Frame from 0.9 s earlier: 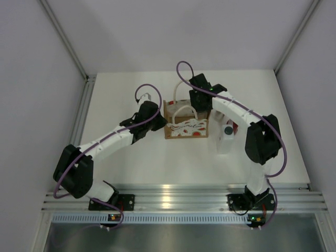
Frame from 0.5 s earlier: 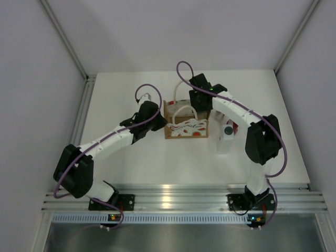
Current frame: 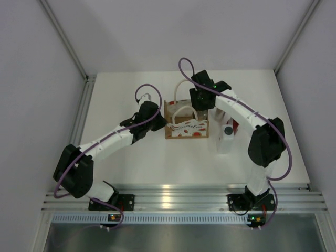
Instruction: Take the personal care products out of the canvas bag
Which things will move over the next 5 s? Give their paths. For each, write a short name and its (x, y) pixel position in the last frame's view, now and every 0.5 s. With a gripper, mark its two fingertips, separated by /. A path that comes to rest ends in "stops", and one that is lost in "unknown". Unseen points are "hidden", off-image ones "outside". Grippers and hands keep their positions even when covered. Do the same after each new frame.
clear square bottle with dark cap and label: (202, 113) (202, 112) (203, 110) (205, 107) (211, 106) (218, 111) (215, 127) (212, 138) (211, 142) (210, 147) (210, 148)
right gripper: (197, 110)/(206, 109) (197, 110)/(206, 109) (197, 109)/(207, 107) (201, 106)/(211, 104) (208, 104)/(219, 103) (216, 110)/(227, 108) (212, 127)/(223, 125) (209, 137)/(219, 134) (208, 140)/(217, 137) (205, 143)/(215, 139) (202, 138)/(219, 133)

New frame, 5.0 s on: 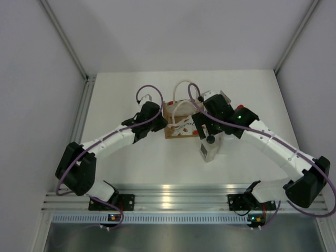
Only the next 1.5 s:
left gripper: (167, 124)/(169, 122) (163, 121)/(154, 101) (139, 129)/(127, 111) (114, 137)/(100, 120)
right gripper: (202, 138)/(219, 132) (225, 128)/(237, 130) (237, 135)/(249, 138) (249, 142)/(262, 146)

